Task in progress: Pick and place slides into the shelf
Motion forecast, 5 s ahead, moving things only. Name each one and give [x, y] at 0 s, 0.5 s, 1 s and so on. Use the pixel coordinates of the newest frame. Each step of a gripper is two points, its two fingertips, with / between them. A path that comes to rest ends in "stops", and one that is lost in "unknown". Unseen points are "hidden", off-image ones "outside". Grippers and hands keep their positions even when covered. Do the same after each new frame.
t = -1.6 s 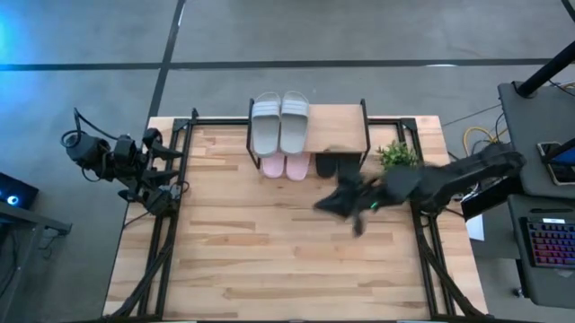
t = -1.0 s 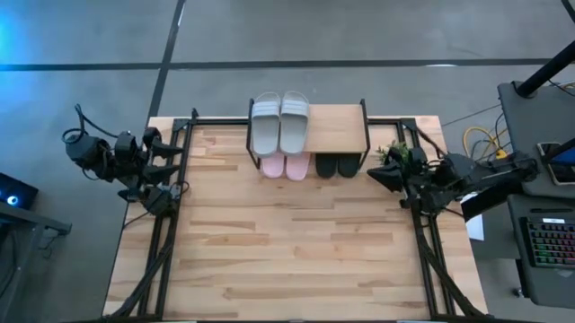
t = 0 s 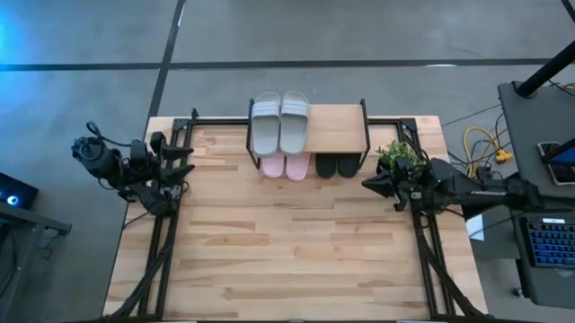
robot's left gripper: [194, 151]/[195, 166] [205, 161]/[208, 174] [213, 183]/[210, 196] [162, 169]/[154, 187] [191, 175]/[185, 191] [198, 156]/[199, 168] [202, 152]/[205, 163] [211, 184]/[205, 196] [202, 202]/[191, 215] [213, 195]/[205, 207] [222, 179]/[220, 191]
robot's right gripper: [361, 183]/[361, 183] [365, 175]/[365, 175] [363, 178]/[363, 178] [364, 176]/[364, 176] [363, 174]/[363, 174] [360, 175]/[360, 175] [360, 175]/[360, 175] [360, 175]/[360, 175] [365, 168]/[365, 168] [359, 165]/[359, 165] [357, 165]/[357, 165]

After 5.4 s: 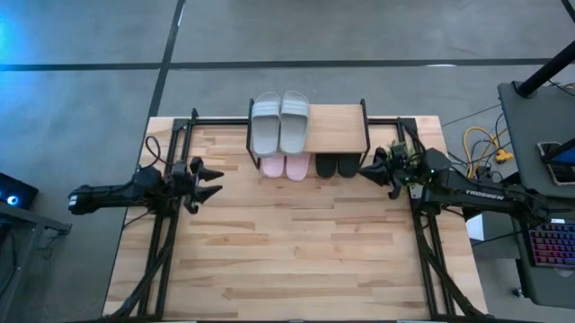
robot's right gripper: [357, 170]/[357, 170] [358, 188]/[358, 188] [359, 191]/[359, 191] [361, 192]/[361, 192] [361, 192]/[361, 192] [371, 184]/[371, 184] [377, 178]/[377, 178] [369, 182]/[369, 182] [363, 186]/[363, 186] [361, 188]/[361, 188] [362, 182]/[362, 182]

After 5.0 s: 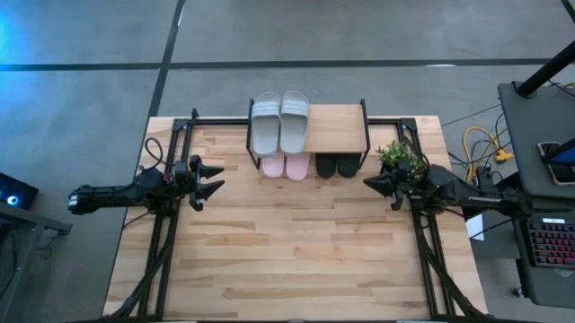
robot's left gripper: [223, 170]/[223, 181] [223, 170]/[223, 181] [223, 170]/[223, 181] [223, 170]/[223, 181] [223, 170]/[223, 181] [223, 170]/[223, 181] [223, 170]/[223, 181] [224, 173]/[224, 184] [225, 173]/[226, 185] [221, 163]/[225, 174] [224, 183]/[223, 198]
robot's right gripper: [362, 182]/[362, 182] [368, 173]/[368, 173] [367, 174]/[367, 174] [364, 177]/[364, 177] [361, 188]/[361, 188] [361, 194]/[361, 194] stops

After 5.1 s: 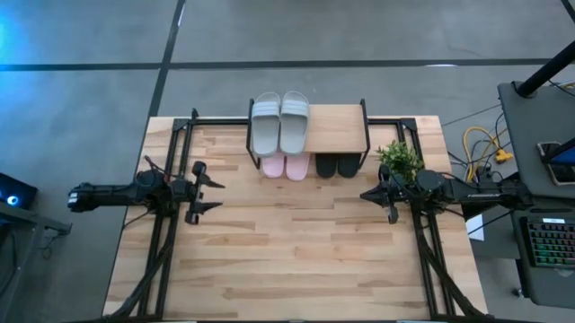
robot's left gripper: [224, 188]/[222, 202] [226, 196]/[223, 210] [228, 195]/[225, 209] [227, 194]/[225, 208] [227, 193]/[223, 205] [227, 191]/[223, 203] [232, 201]/[231, 203] [231, 192]/[231, 192] stops

